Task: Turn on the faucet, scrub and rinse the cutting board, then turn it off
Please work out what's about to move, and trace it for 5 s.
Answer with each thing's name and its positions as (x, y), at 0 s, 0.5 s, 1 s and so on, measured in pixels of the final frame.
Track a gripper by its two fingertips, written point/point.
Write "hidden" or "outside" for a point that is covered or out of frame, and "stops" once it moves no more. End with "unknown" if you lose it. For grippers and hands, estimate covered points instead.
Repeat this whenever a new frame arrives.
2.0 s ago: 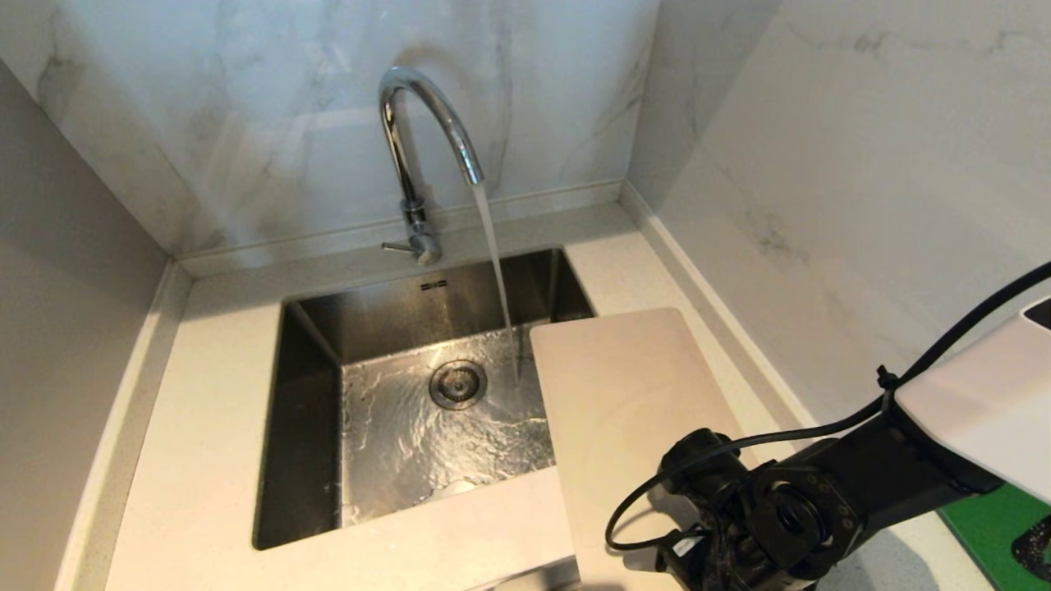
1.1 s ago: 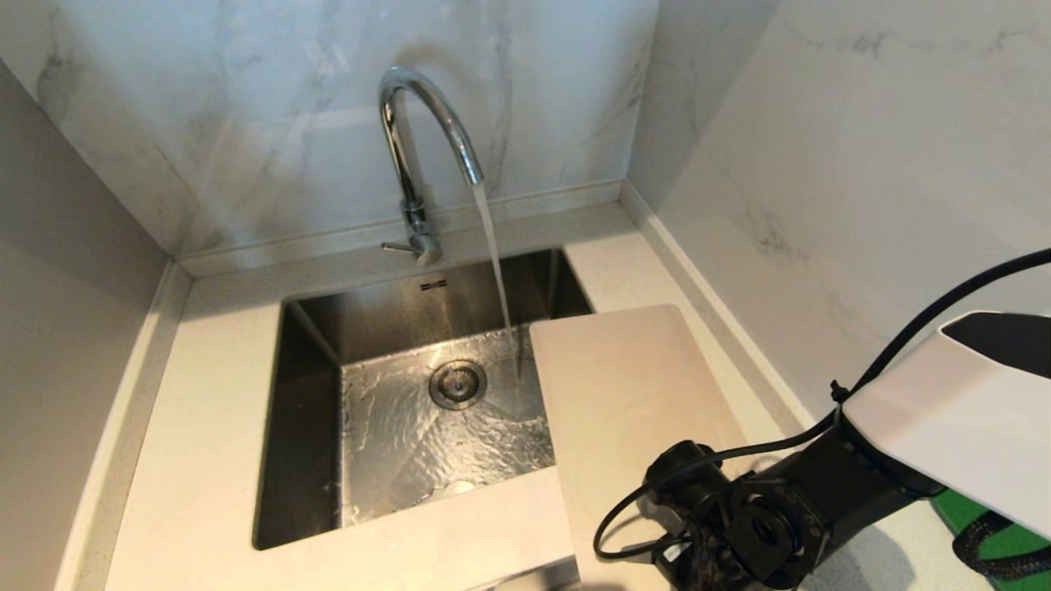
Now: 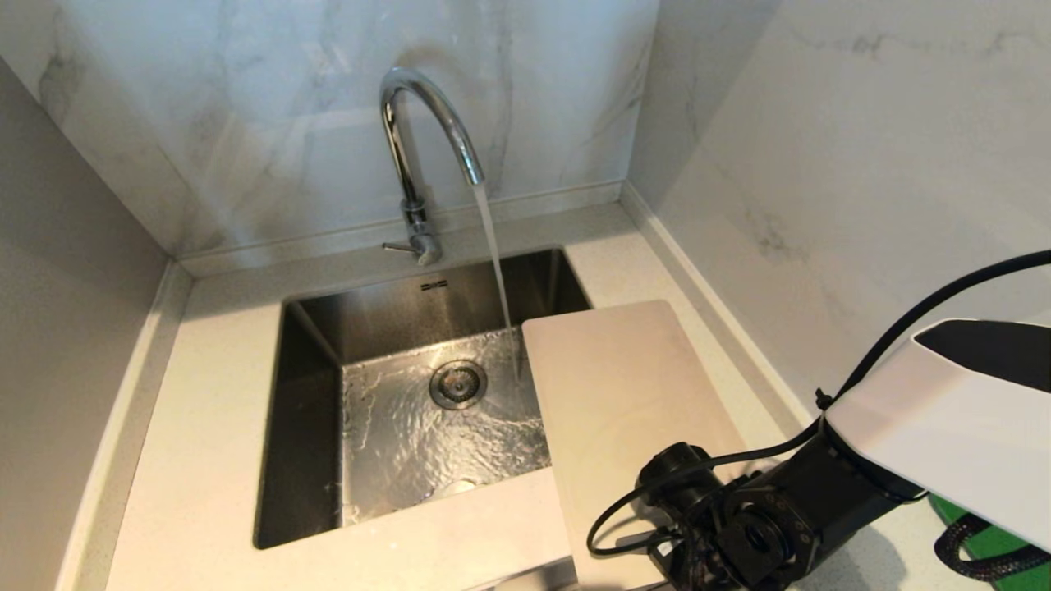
white cutting board: (636, 438) (631, 441) (632, 443) (634, 445) (640, 448) (644, 445) (650, 427) (650, 401) (636, 399) (610, 434) (609, 456)
robot's right gripper: (666, 566)/outside (666, 570)/outside (663, 569)/outside (675, 579)/outside (684, 589)/outside (689, 577)/outside (691, 546)/(716, 570) (702, 525)/(728, 549) (704, 516)/(733, 535) (719, 552)/(753, 560) (752, 546)/(787, 548)

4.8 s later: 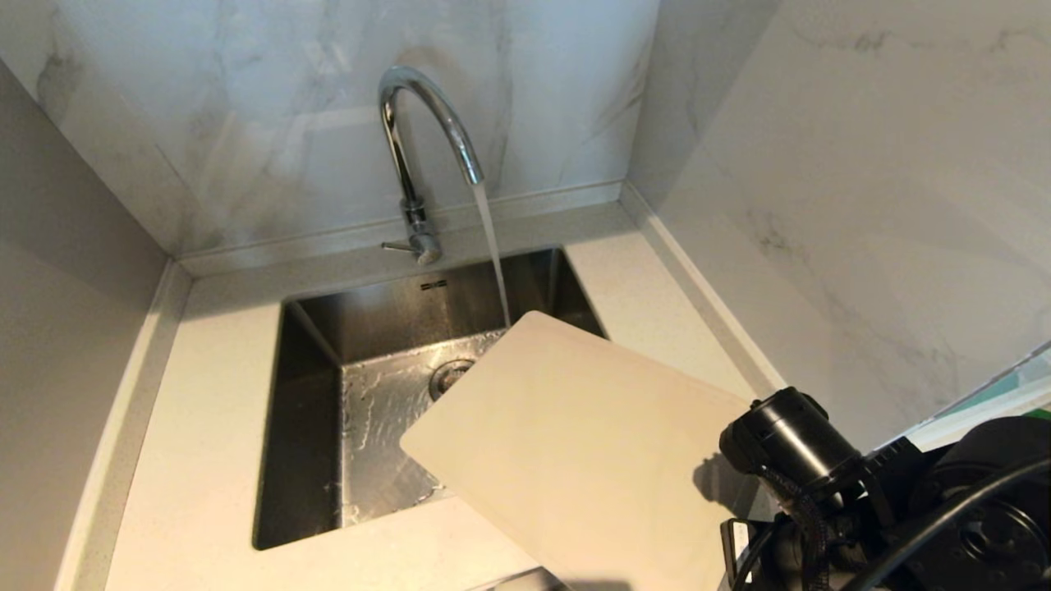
white cutting board: (606, 463) (613, 445) (614, 424) (617, 405) (631, 390) (625, 358) (617, 339) (602, 320) (586, 319) (568, 329) (554, 334)
robot's right gripper: (745, 562)/(780, 567) (759, 522)/(795, 523) (761, 490)/(796, 488) (757, 459)/(790, 455) (775, 414)/(806, 403) (766, 360)/(792, 345) (744, 330)/(768, 316) (729, 324)/(752, 311) (704, 323)/(726, 311) (677, 327)/(698, 315) (670, 335)/(690, 323)

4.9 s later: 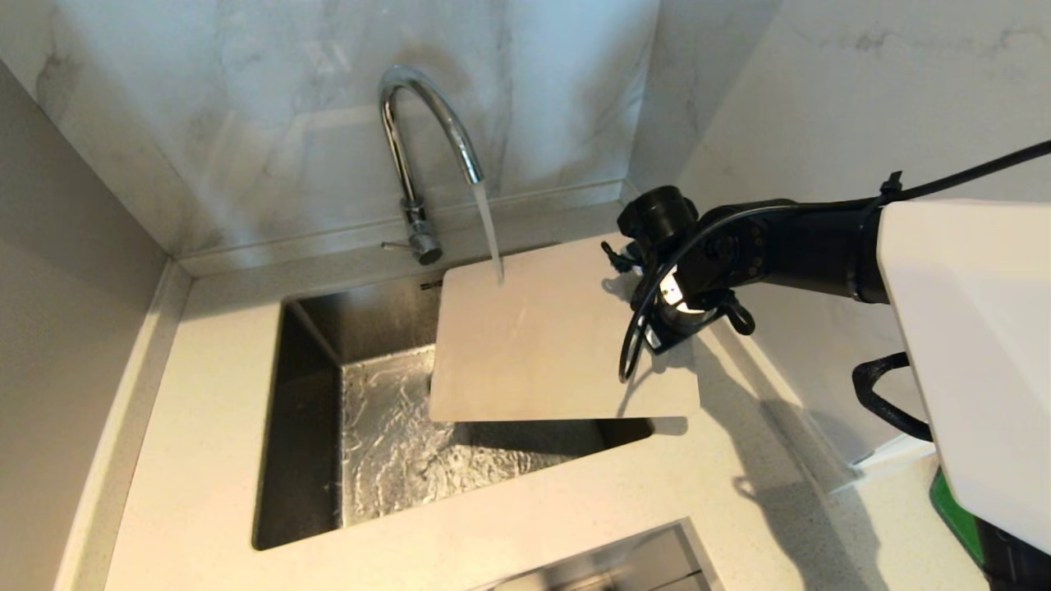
white cutting board: (555, 335) (548, 332) (543, 324) (540, 330) (542, 357) (550, 376) (557, 370) (564, 364) (570, 364) (565, 358) (534, 359)
robot's right gripper: (671, 334)/(691, 322) (661, 334)/(681, 323) (656, 327)/(676, 316) (652, 331)/(672, 320) (662, 364)/(683, 353) (682, 382)/(705, 370) (695, 369)/(720, 357) (705, 372)/(731, 360) (714, 373)/(740, 360) (712, 368)/(739, 356) (705, 364)/(732, 351)

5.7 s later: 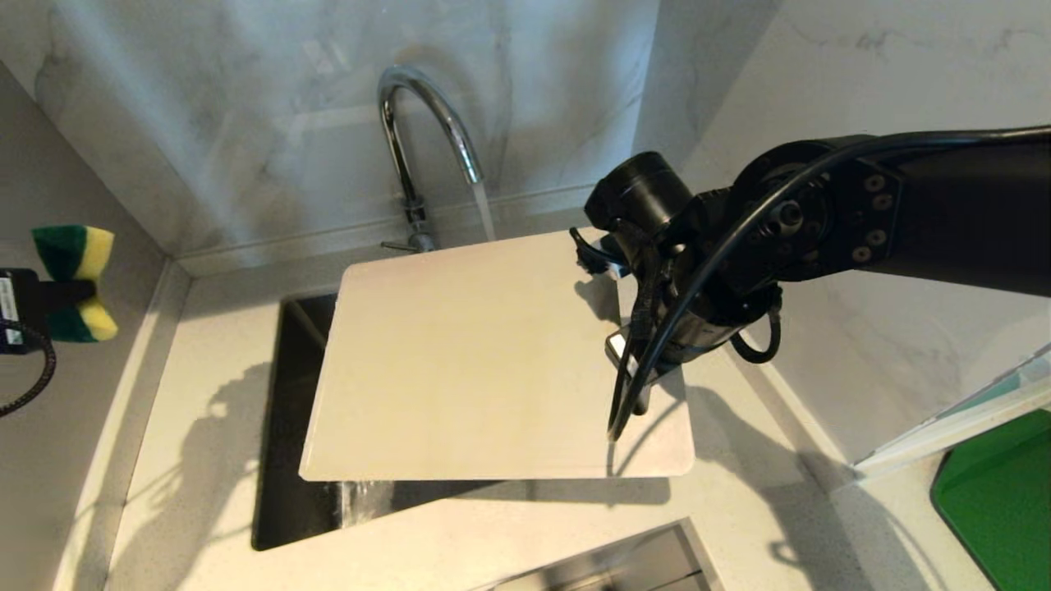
white cutting board: (491, 361) (479, 370) (461, 372) (464, 382) (471, 392) (487, 397) (505, 389) stops
yellow and green sponge: (77, 284) (183, 275) (257, 278) (318, 285) (377, 292) (418, 308) (389, 326) (340, 312) (302, 239) (308, 208) (403, 260)
robot's left gripper: (82, 295)/(85, 295) (188, 282)/(191, 282) (260, 288)/(262, 288) (355, 286)/(357, 286) (402, 296)/(404, 297) (419, 316)/(421, 316) (386, 328)/(388, 328) (325, 349)/(327, 349) (266, 286)/(268, 286) (333, 203)/(336, 203) (434, 271)/(437, 270)
robot's right gripper: (644, 360)/(669, 346) (628, 367)/(652, 352) (609, 364)/(632, 349) (604, 364)/(627, 349) (623, 374)/(647, 357) (632, 366)/(656, 348) (639, 357)/(665, 339) (648, 357)/(675, 338) (654, 361)/(680, 342) stops

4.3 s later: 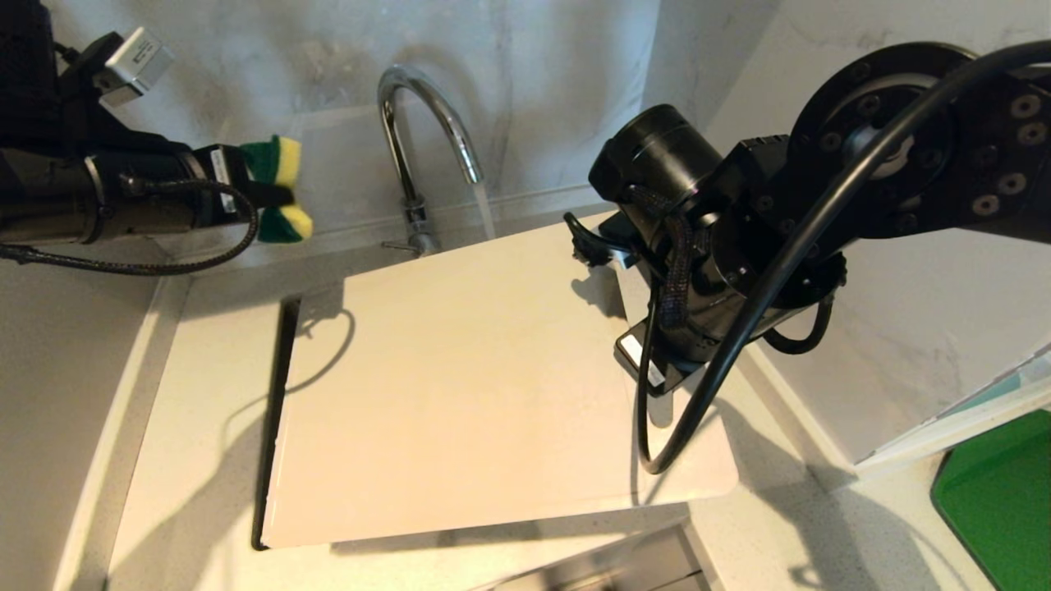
yellow and green sponge: (276, 190) (371, 243) (393, 285) (311, 306) (263, 284) (265, 234) (316, 294) (368, 353) (386, 394) (312, 381) (258, 354)
robot's left gripper: (286, 205)/(288, 204) (430, 250)/(432, 250) (397, 291)/(399, 291) (297, 329)/(299, 329) (268, 292)/(270, 291) (296, 241)/(299, 240) (456, 295)/(459, 295) (454, 378)/(457, 378) (373, 411)/(375, 411) (290, 392)/(292, 391) (251, 356)/(253, 355)

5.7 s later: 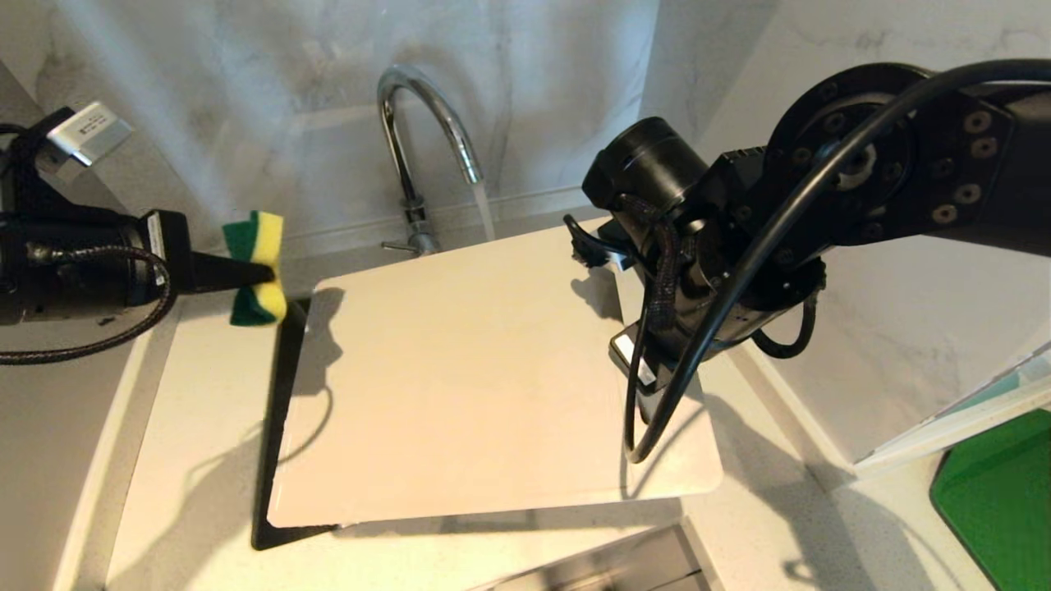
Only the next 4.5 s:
white cutting board: (481, 378) (477, 356) (493, 333) (497, 335) (500, 334) (499, 338) (496, 348) (496, 352) (498, 354) (506, 351)
yellow and green sponge: (256, 269) (382, 350) (422, 402) (388, 424) (320, 435) (255, 411) (200, 345) (313, 270) (437, 283) (450, 342)
robot's left gripper: (263, 282)/(265, 281) (386, 367)/(389, 367) (418, 412)/(421, 412) (389, 438)/(391, 438) (313, 450)/(315, 450) (246, 435)/(248, 434) (202, 359)/(204, 359) (294, 263)/(296, 262) (466, 293)/(469, 293) (487, 357)/(489, 357)
robot's right gripper: (648, 364)/(675, 347) (643, 349)/(670, 333) (647, 334)/(674, 318) (649, 333)/(676, 318) (650, 333)/(678, 317) (653, 331)/(680, 315) (660, 343)/(687, 327) stops

